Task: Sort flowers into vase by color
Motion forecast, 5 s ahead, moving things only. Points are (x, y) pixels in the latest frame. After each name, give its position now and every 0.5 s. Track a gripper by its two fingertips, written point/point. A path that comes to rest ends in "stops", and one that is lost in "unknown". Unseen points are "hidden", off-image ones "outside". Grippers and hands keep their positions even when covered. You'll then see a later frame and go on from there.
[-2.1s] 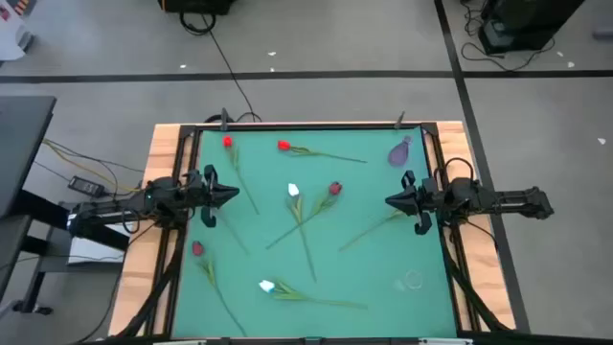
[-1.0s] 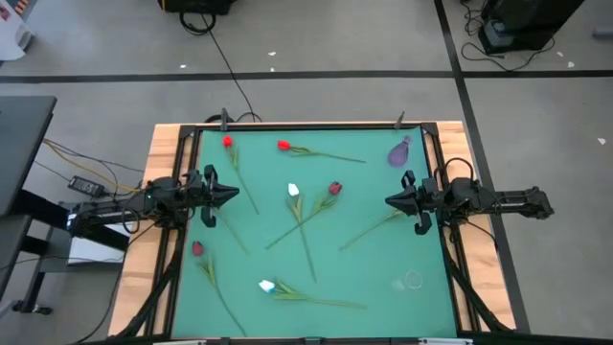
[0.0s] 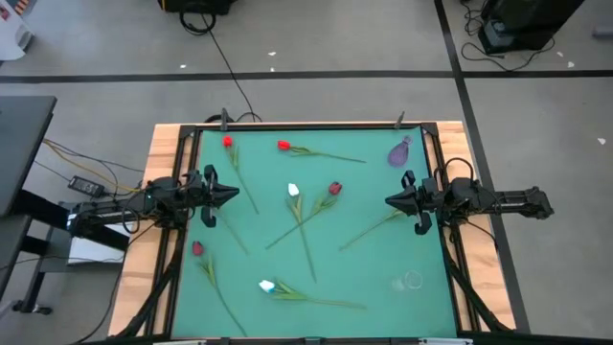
robot's left gripper: (239, 191)/(239, 193) (238, 190)/(238, 191) (223, 178)/(222, 180) (223, 173)/(222, 174) (244, 176)/(245, 176) (242, 180)/(242, 180) (248, 177)/(249, 178) (270, 206)/(275, 206) (288, 211)/(297, 211) (293, 214)/(302, 213) (293, 212)/(293, 212)
robot's right gripper: (386, 201)/(386, 199) (387, 197)/(387, 195) (394, 187)/(394, 185) (406, 151)/(406, 150) (376, 170)/(376, 170) (351, 158)/(352, 157) (339, 174)/(342, 173) (342, 173)/(345, 173) (344, 179)/(348, 179) (344, 184)/(348, 183) (345, 188)/(347, 186)

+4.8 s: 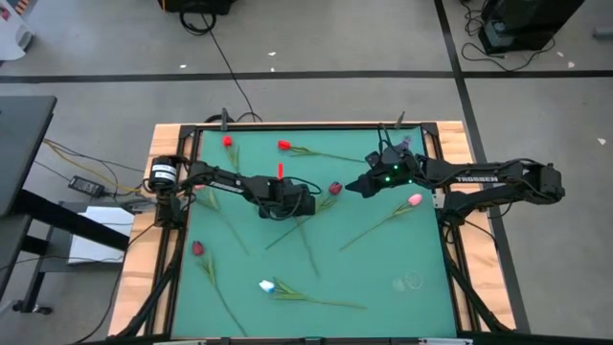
white tulip: (301, 226) (292, 221) (293, 190) (293, 162) (307, 146) (319, 138) (321, 136) (329, 129) stops
robot's left gripper: (293, 214)/(296, 214) (291, 205)/(291, 205) (296, 180)/(296, 180) (296, 152)/(296, 152) (308, 141)/(308, 141) (319, 129)/(319, 129) (322, 131)/(322, 132) (321, 131)/(322, 136) (323, 139)/(324, 151) (331, 147)/(332, 156) (331, 150)/(331, 150)
robot's right gripper: (345, 187)/(347, 186) (345, 188)/(347, 187) (347, 180)/(348, 179) (347, 176)/(348, 175) (365, 162)/(365, 162) (344, 149)/(346, 141) (316, 150)/(317, 142) (323, 136)/(323, 136) (324, 136)/(325, 136) (324, 139)/(324, 138) (326, 142)/(327, 134)

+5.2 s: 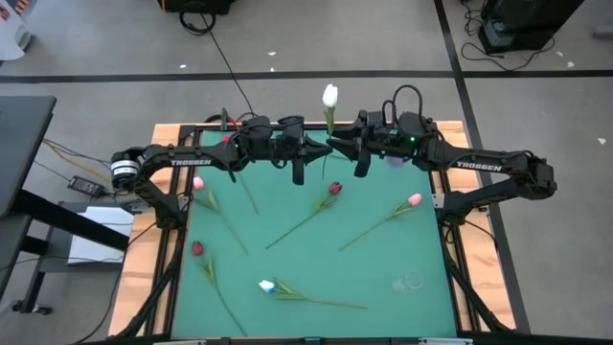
white tulip: (329, 128) (350, 117) (372, 106) (393, 97) (416, 93) (420, 95) (420, 101) (419, 100) (413, 106) (403, 118) (402, 120)
robot's left gripper: (331, 150)/(332, 150) (332, 151)/(332, 153) (295, 122)/(297, 140) (284, 120)/(285, 140) stops
robot's right gripper: (327, 140)/(328, 132) (327, 135)/(327, 135) (354, 116)/(354, 115) (387, 104)/(387, 104) (413, 97)/(413, 97) (419, 100)/(419, 100) (415, 106)/(415, 106) (415, 103)/(415, 103) (408, 113)/(408, 113) (402, 124)/(408, 122) (411, 111)/(418, 109)

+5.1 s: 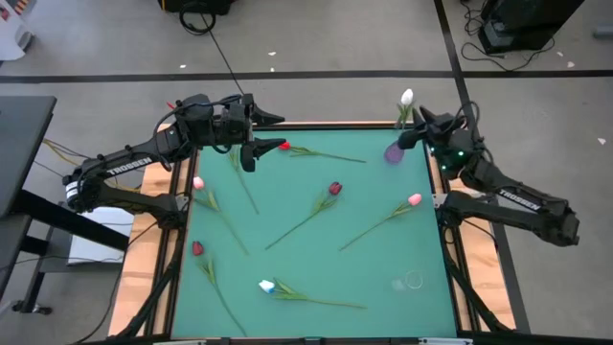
white tulip: (306, 298) (306, 298) (306, 298) (306, 298) (306, 298) (306, 298) (306, 298) (306, 298) (306, 298) (306, 298) (292, 300)
robot's left gripper: (284, 120)/(285, 140) (284, 120)/(285, 140) (284, 120)/(285, 140) (284, 119)/(285, 140) (284, 119)/(285, 139) (284, 121)/(285, 139) (274, 184)/(275, 192) (276, 265)/(274, 274) (294, 288)/(292, 299) (293, 288)/(290, 299) (284, 278)/(283, 279)
robot's right gripper: (412, 109)/(419, 107) (379, 139)/(382, 134) (339, 175)/(340, 170) (315, 226)/(317, 220) (301, 275)/(302, 268) (293, 300)/(294, 292) (315, 269)/(318, 262) (337, 262)/(342, 256) (345, 273)/(350, 266) (352, 279)/(357, 273) (353, 280)/(358, 274)

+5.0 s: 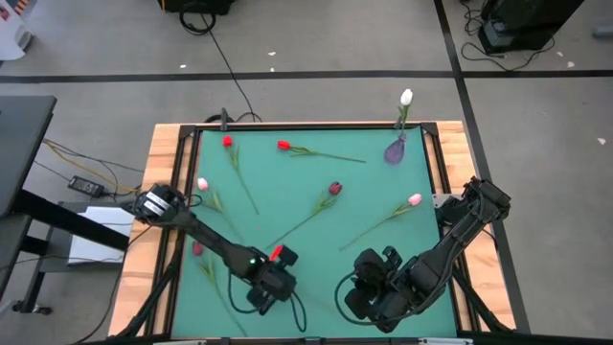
white tulip: (292, 300) (297, 265) (319, 209) (323, 196) (322, 218) (321, 216) (331, 193) (373, 153) (407, 134) (422, 130) (437, 126)
robot's left gripper: (284, 278)/(283, 279) (305, 237)/(305, 237) (312, 191)/(309, 190) (320, 183)/(319, 182) (318, 202)/(318, 202) (319, 202)/(318, 201) (322, 197)/(318, 203) (307, 155)/(307, 177) (307, 133)/(310, 150) (311, 140)/(310, 159) (311, 140)/(310, 159)
robot's right gripper: (353, 280)/(358, 274) (363, 275)/(369, 269) (372, 249)/(377, 244) (347, 230)/(351, 222) (323, 229)/(326, 212) (318, 231)/(318, 231) (322, 206)/(322, 206) (361, 146)/(361, 146) (420, 109)/(420, 109) (430, 122)/(431, 122) (436, 120)/(437, 120)

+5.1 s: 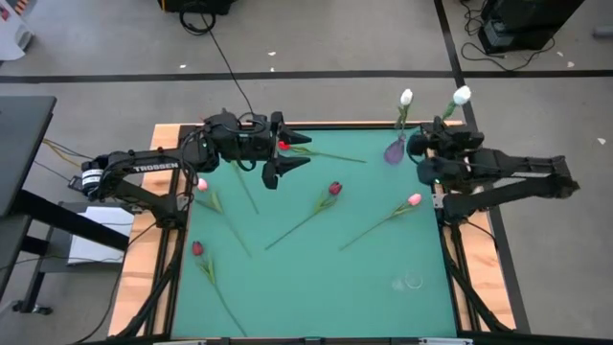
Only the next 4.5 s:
white tulip: (440, 126) (418, 114) (420, 102) (418, 104) (411, 116) (405, 127) stops
robot's left gripper: (311, 140)/(310, 159) (311, 140)/(310, 159) (311, 140)/(310, 159) (311, 140)/(310, 159) (311, 140)/(310, 159) (311, 140)/(310, 159) (311, 140)/(310, 159) (311, 140)/(310, 159) (307, 150)/(310, 164) (300, 191)/(307, 203)
robot's right gripper: (436, 117)/(436, 117) (408, 109)/(409, 109) (418, 94)/(419, 94) (412, 101)/(412, 101) (403, 117)/(411, 114) (411, 131)/(421, 127) (397, 155)/(405, 154) (361, 168)/(367, 167) (350, 198)/(356, 196) (352, 202)/(359, 199)

